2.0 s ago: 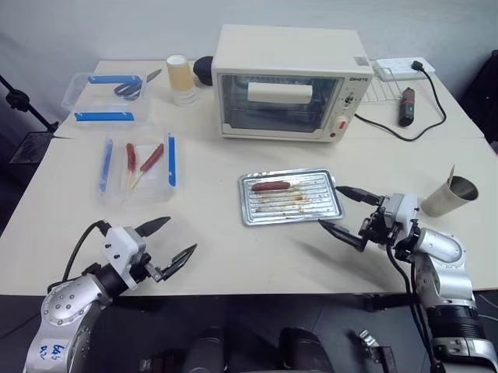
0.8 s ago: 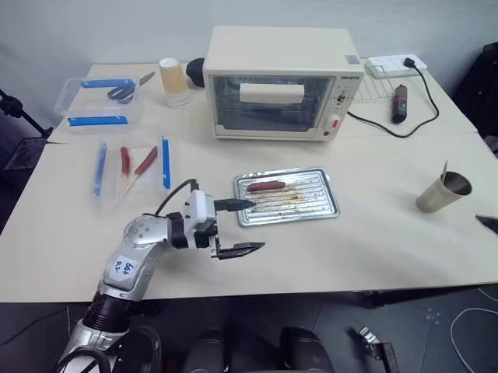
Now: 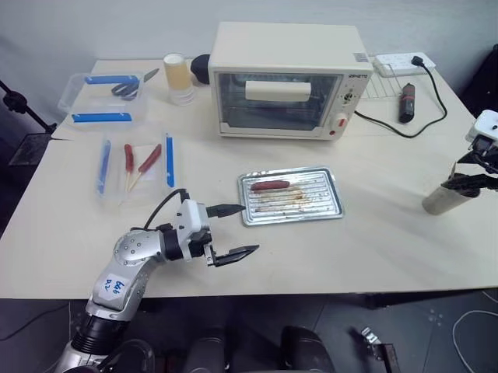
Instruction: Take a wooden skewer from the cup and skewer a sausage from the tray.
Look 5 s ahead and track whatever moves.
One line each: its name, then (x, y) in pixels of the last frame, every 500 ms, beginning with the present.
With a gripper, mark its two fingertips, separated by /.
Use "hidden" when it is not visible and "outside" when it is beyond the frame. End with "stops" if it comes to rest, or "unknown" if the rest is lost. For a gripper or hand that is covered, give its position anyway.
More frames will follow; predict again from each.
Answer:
wooden skewer: (448, 185) (458, 165) (473, 141) (384, 131) (310, 137) (303, 147) (299, 148) (256, 160) (172, 217) (180, 217) (180, 221)
left gripper: (246, 207)/(260, 246) (246, 207)/(260, 245) (246, 206)/(260, 243) (247, 180)/(266, 215) (270, 134)/(296, 170) (285, 138)/(307, 172) (288, 153)/(292, 159) (246, 165)/(250, 170) (174, 214)/(177, 218) (184, 213)/(187, 217) (184, 217)/(188, 221)
right gripper: (457, 162)/(440, 185) (465, 148)/(458, 160) (477, 124)/(474, 130) (404, 103)/(402, 108) (344, 106)/(342, 110) (325, 124)/(323, 127) (321, 137)/(319, 143) (320, 167)/(322, 181) (315, 183)/(313, 216) (269, 173)/(261, 200) (267, 182)/(263, 196)

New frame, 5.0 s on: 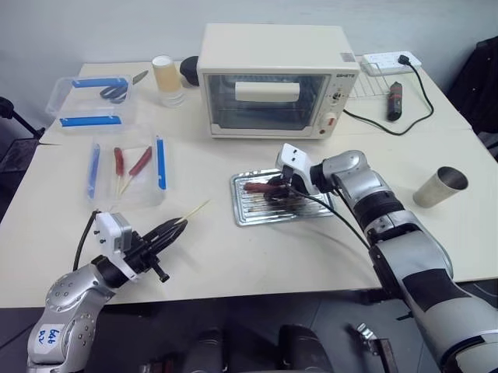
wooden skewer: (180, 221) (187, 222) (192, 234) (223, 234) (226, 233) (226, 233) (227, 232) (229, 233) (230, 234) (228, 231) (235, 232)
red sausage: (262, 188) (260, 194) (276, 194) (279, 213) (282, 214) (284, 215) (284, 217) stops
left gripper: (184, 217)/(188, 221) (191, 218)/(195, 222) (200, 229)/(202, 234) (222, 232)/(223, 237) (225, 231)/(226, 236) (225, 231)/(226, 236) (225, 231)/(227, 236) (227, 231)/(229, 236) (228, 232)/(230, 238) (227, 229)/(229, 235) (234, 230)/(236, 235)
right gripper: (267, 182)/(263, 196) (265, 187)/(261, 199) (285, 187)/(283, 199) (285, 206)/(286, 218) (287, 207)/(289, 219) (289, 208)/(291, 220) (289, 210)/(291, 222) stops

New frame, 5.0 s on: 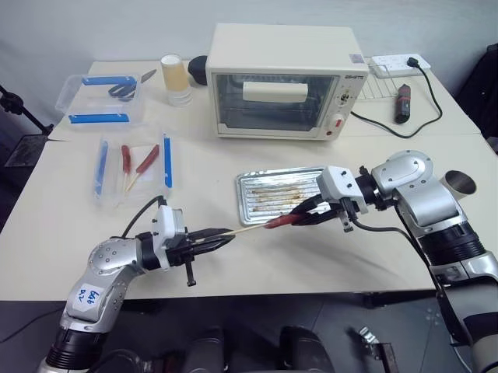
wooden skewer: (235, 232) (233, 233) (230, 234) (232, 232) (235, 232) (238, 232) (246, 230) (257, 226) (263, 224) (268, 222) (267, 228)
red sausage: (285, 220) (285, 220) (285, 220) (285, 220) (285, 220) (285, 220) (290, 219) (296, 218) (300, 217) (303, 217) (299, 224)
left gripper: (234, 230)/(236, 235) (232, 231)/(234, 236) (229, 232)/(231, 237) (230, 231)/(232, 236) (233, 231)/(235, 237) (236, 231)/(238, 237) (244, 227)/(247, 234) (254, 225)/(257, 231) (261, 222)/(263, 228) (267, 219)/(269, 225) (265, 226)/(267, 232)

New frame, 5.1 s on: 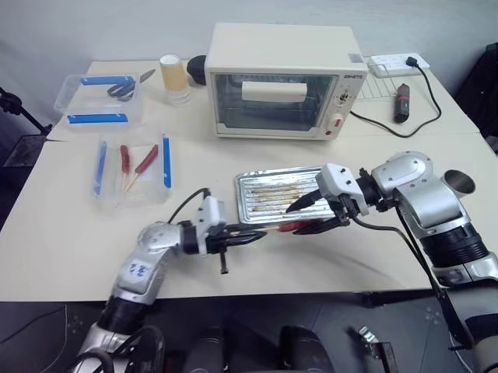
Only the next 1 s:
wooden skewer: (266, 229) (182, 206) (113, 152)
red sausage: (298, 225) (205, 186) (116, 131)
left gripper: (265, 227)/(267, 233) (177, 207)/(182, 211) (111, 158)/(116, 156)
right gripper: (286, 212)/(293, 233) (318, 184)/(319, 226) (330, 153)/(310, 192)

